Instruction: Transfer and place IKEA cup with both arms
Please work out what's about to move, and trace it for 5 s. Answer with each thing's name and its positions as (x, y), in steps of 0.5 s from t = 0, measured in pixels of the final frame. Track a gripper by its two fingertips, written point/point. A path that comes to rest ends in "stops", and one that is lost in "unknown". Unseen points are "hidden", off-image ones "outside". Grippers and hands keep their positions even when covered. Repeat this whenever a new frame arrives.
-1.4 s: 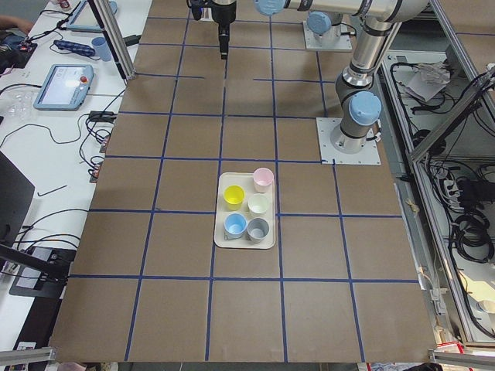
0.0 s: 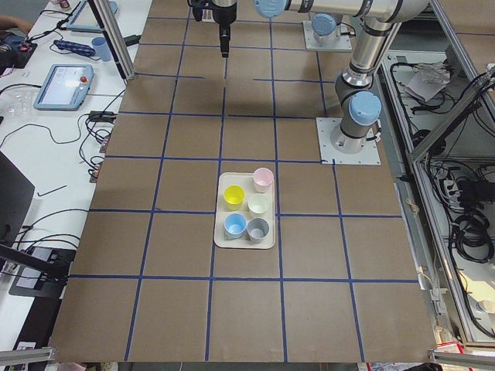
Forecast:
robot's left gripper: (225, 58)/(226, 39) (226, 52)/(226, 28) (225, 25)/outside (231, 13)/outside (240, 6)/outside outside outside outside outside outside outside

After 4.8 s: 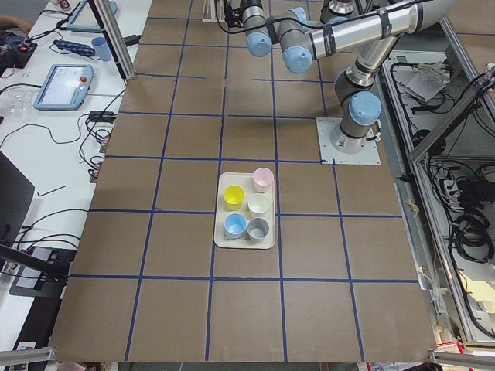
light blue cup: hidden hidden hidden hidden hidden (246, 16) hidden (247, 137) (246, 163) (243, 166) (242, 170)
robot's left gripper: outside outside outside outside (246, 2)/(246, 1) (246, 49)/(246, 49) (247, 100)/(246, 99) (247, 147)/(247, 147) (244, 172)/(244, 172) (241, 177)/(241, 176) (242, 180)/(242, 179)

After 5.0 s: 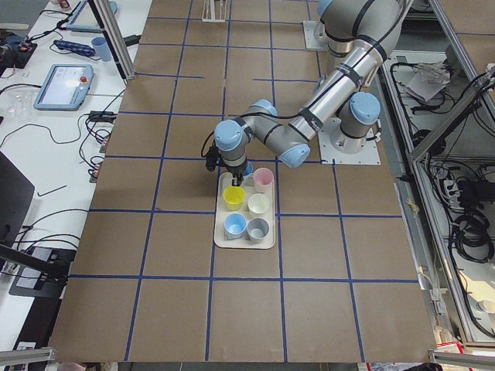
robot's left gripper: (241, 180)/(241, 179) (242, 182)/(242, 181) (242, 186)/(243, 178) (242, 187)/(243, 177) (241, 189)/(243, 173) (241, 187)/(244, 167) (240, 175)/(243, 154) (227, 119)/(229, 100) (230, 68)/(229, 52) (235, 57)/(236, 42) (236, 57)/(235, 41)

